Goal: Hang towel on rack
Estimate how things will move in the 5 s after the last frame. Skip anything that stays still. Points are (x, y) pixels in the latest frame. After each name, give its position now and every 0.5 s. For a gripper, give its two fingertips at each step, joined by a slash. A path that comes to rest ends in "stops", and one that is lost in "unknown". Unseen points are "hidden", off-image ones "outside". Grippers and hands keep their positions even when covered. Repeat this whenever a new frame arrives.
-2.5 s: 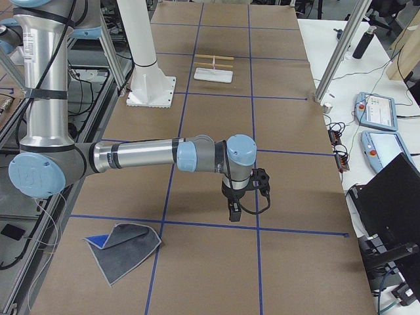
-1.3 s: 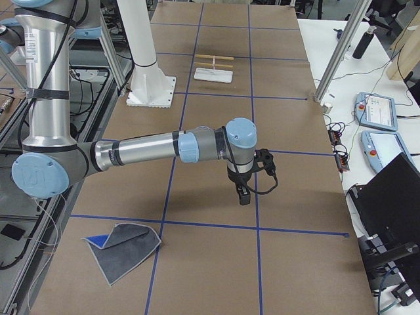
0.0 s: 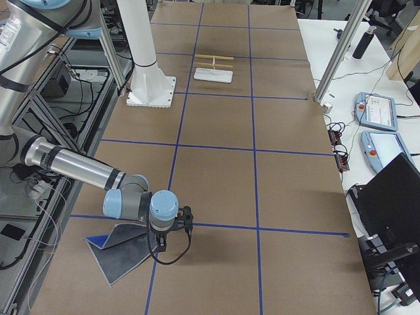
blue and grey towel: (123, 250) (123, 250) (123, 250) (123, 250) (123, 250) (129, 246) (137, 242) (170, 208) (208, 167) (247, 125) (251, 113)
robot's left gripper: outside outside outside outside outside outside outside outside outside outside (262, 14)/(268, 16)
robot's right gripper: (160, 222)/(161, 245) (158, 226)/(160, 248) (156, 227)/(159, 249) (154, 229)/(157, 250) (152, 236)/(155, 248) (153, 245)/(153, 245) (164, 229)/(164, 229) (203, 183)/(203, 184) (239, 133)/(239, 133) (251, 97)/(251, 97) (251, 78)/(251, 78)

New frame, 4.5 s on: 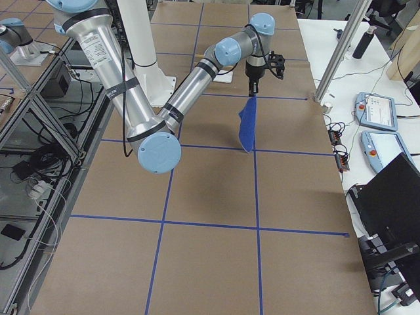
blue and grey towel: (248, 124) (251, 113) (248, 95) (247, 87) (246, 82) (247, 80) (249, 80) (251, 80) stops
robot's left gripper: outside (262, 15)/(268, 17) (260, 34)/(271, 35) (258, 55)/(271, 54) (252, 62)/(267, 60) (248, 63)/(264, 60) (245, 65)/(260, 62) (244, 65)/(259, 62) (246, 65)/(258, 63) (253, 64)/(253, 64) (255, 62)/(256, 62)
robot's right gripper: (251, 96)/(251, 96) (250, 78)/(250, 78) (248, 66)/(248, 66) (243, 57)/(243, 57) (244, 54)/(244, 54) (249, 54)/(249, 54) (253, 53)/(253, 53) (254, 53)/(254, 53) (254, 52)/(254, 53) (254, 53)/(254, 53) (254, 54)/(253, 61)

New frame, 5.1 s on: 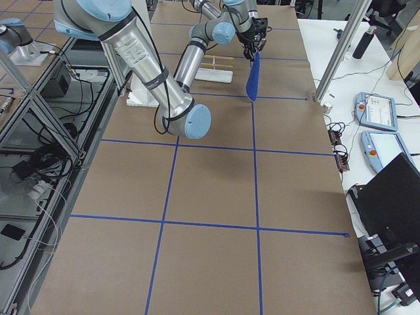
blue and grey towel: (253, 77) (246, 70) (238, 62) (235, 59) (232, 58) (230, 58) (231, 61) (231, 64) (231, 66) stops
robot's left gripper: (256, 61)/(257, 61) (258, 55)/(259, 55) (242, 50)/(242, 50) (226, 50)/(227, 50) (227, 52)/(227, 52) (231, 47)/(231, 46) (229, 49)/(229, 49) (228, 53)/(227, 52) (232, 52)/(231, 51) (244, 51)/(242, 50) (260, 39)/(256, 42)
robot's right gripper: (254, 54)/(253, 62) (257, 65)/(257, 80) (266, 88)/(268, 101) (271, 102)/(275, 115) (274, 107)/(279, 120) (275, 107)/(279, 120) (275, 107)/(279, 120) (275, 106)/(279, 119) stops

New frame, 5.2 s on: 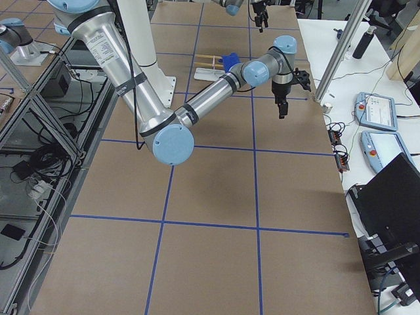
robot's left gripper: (265, 29)/(260, 34) (266, 7)/(260, 14) outside/(252, 2) outside outside stops
robot's right gripper: (277, 104)/(281, 118) (283, 110)/(288, 125) (285, 132)/(292, 149) (273, 166)/(281, 186) (247, 197)/(252, 220) (231, 213)/(235, 237) (233, 209)/(237, 232) (230, 210)/(235, 234) (229, 211)/(233, 235) stops

